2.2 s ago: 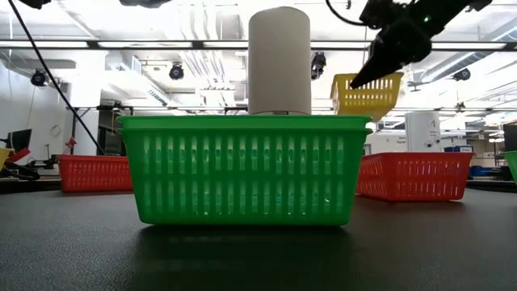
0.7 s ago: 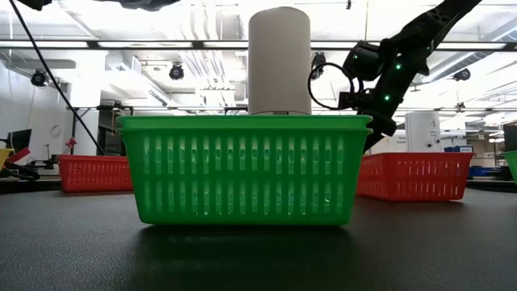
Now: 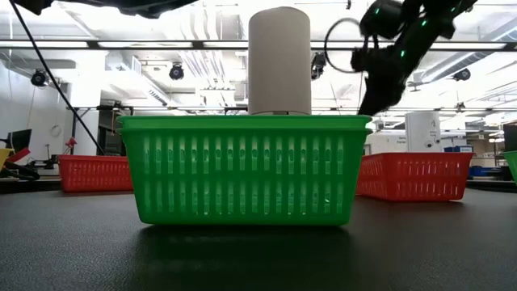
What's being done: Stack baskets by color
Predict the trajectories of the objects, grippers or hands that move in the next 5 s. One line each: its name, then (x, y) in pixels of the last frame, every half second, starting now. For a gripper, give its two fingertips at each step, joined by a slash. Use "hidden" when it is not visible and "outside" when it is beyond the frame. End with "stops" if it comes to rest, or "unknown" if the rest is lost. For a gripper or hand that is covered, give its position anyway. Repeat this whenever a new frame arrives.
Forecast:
red slotted basket: (412, 176) (412, 176) (412, 176) (412, 176) (412, 176) (412, 176) (411, 176) (366, 155) (321, 126) (298, 111) (289, 117)
left gripper: (198, 0)/(191, 0) (200, 1)/(193, 2) (201, 5)/(195, 7) (205, 16)/(199, 12) (209, 28)/(202, 16) (210, 30)/(203, 16) (212, 21)/(205, 8) (231, 10)/(225, 1) (266, 35)/(260, 33) (294, 80)/(288, 84) (281, 103)/(276, 106)
right gripper: (356, 117)/(363, 120) (348, 65)/(351, 53) (374, 83)/(378, 79) (402, 103)/(410, 103) (416, 118)/(429, 117) (420, 125)/(435, 126) (433, 154)/(444, 156) (385, 140)/(391, 142) (331, 111)/(335, 114) (302, 101)/(307, 105) (287, 103)/(291, 107)

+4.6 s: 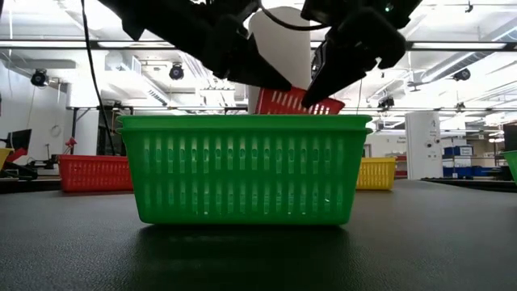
red slotted basket: (297, 114) (287, 118) (280, 121) (255, 123) (187, 136) (170, 161) (161, 176) (161, 176) (161, 176) (161, 176) (153, 153)
left gripper: (292, 86)/(286, 91) (278, 107)/(273, 110) (273, 115)/(268, 118) (239, 118)/(233, 119) (162, 125)/(157, 126) (134, 153)/(129, 154) (118, 158)/(113, 157) (157, 107)/(148, 107) (202, 124)/(189, 123) (198, 163)/(192, 162) (176, 149)/(173, 147)
right gripper: (301, 104)/(306, 108) (283, 102)/(287, 107) (279, 83)/(284, 88) (309, 40)/(314, 45) (355, 21)/(360, 26) (360, 42)/(365, 48) (365, 43)/(369, 48) (368, 21)/(372, 26) (372, 25)/(375, 31) stops

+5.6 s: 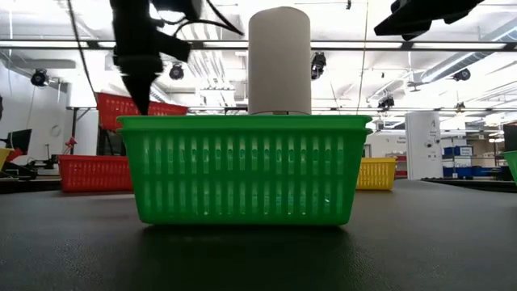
red slotted basket: (141, 118) (95, 140) (98, 143) (117, 146) (124, 151) (125, 154) (123, 168) stops
red slotted basket: (100, 174) (99, 173) (110, 174) (120, 174) stops
left gripper: (146, 116)/(143, 115) (100, 141)/(97, 140) (104, 145)/(101, 144) (126, 146)/(123, 145) (134, 151)/(131, 150) (141, 154)/(134, 152) (140, 152)/(131, 150) (172, 118)/(165, 116) (208, 51)/(204, 42) (216, 36)/(214, 27) (217, 36)/(214, 27)
right gripper: (374, 29)/(376, 35) (373, 28)/(376, 34) (373, 28)/(376, 34) (374, 36)/(377, 41) (376, 50)/(378, 55) (375, 48)/(377, 53) (376, 49)/(378, 55) (370, 44)/(372, 51) (348, 20)/(353, 27) (360, 11)/(365, 5) outside

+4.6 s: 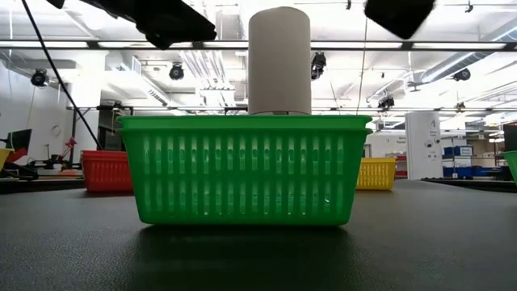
green slotted basket: (513, 167) (513, 167) (513, 167) (512, 169) (499, 161) (457, 107) (385, 88) (313, 70) (255, 62) (255, 99) (255, 136)
left gripper: (217, 36)/(214, 27) (217, 36)/(214, 27) (220, 23)/(218, 15) (216, 25)/(213, 17) (207, 11)/(202, 4) (197, 7)/(193, 2) (195, 9)/(191, 3) (193, 11)/(189, 5) (191, 12)/(187, 5) (189, 13)/(184, 4) (186, 13)/(181, 2)
right gripper: (364, 10)/(369, 1) outside outside outside outside (447, 90)/(454, 92) (377, 71)/(385, 73) (308, 53)/(316, 55) (255, 36)/(263, 38) (263, 24)/(271, 28) (271, 13)/(279, 17)

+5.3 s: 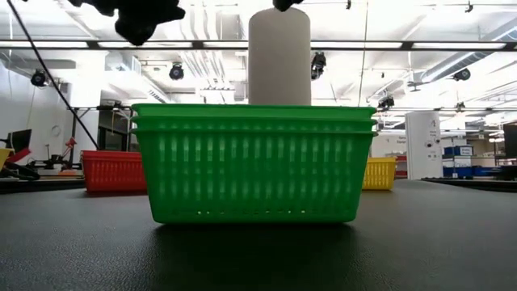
yellow slotted basket: (3, 159) (3, 160) (3, 160) (2, 160) (25, 117) (39, 91) hidden hidden hidden hidden (301, 34)
left gripper: (185, 14)/(179, 2) outside outside outside outside (35, 47)/(28, 44) outside outside outside outside outside
right gripper: (276, 6)/(284, 11) (301, 4)/(307, 7) (326, 2)/(331, 4) (351, 0)/(355, 1) (348, 2)/(351, 6) (347, 2)/(348, 9) outside outside outside outside outside

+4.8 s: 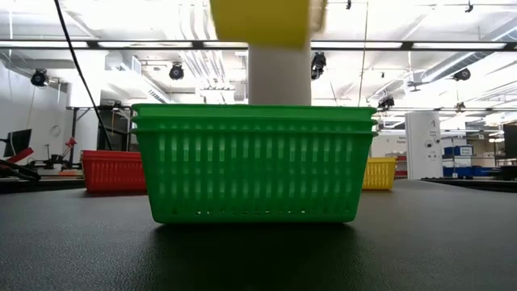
yellow slotted basket: (267, 8) (352, 74) (367, 106) (364, 129) (364, 146) (366, 160) (368, 171) stops
left gripper: outside outside outside outside outside outside outside outside (137, 5)/(133, 3) (129, 19)/(125, 16) (120, 32)/(116, 30)
right gripper: outside (392, 88)/(395, 91) (390, 103)/(394, 109) (388, 122)/(392, 132) (384, 127)/(389, 138) (376, 124)/(384, 133) (366, 115)/(375, 122) (339, 81)/(346, 88) (324, 55)/(329, 60) (355, 54)/(359, 60) (386, 54)/(389, 59)

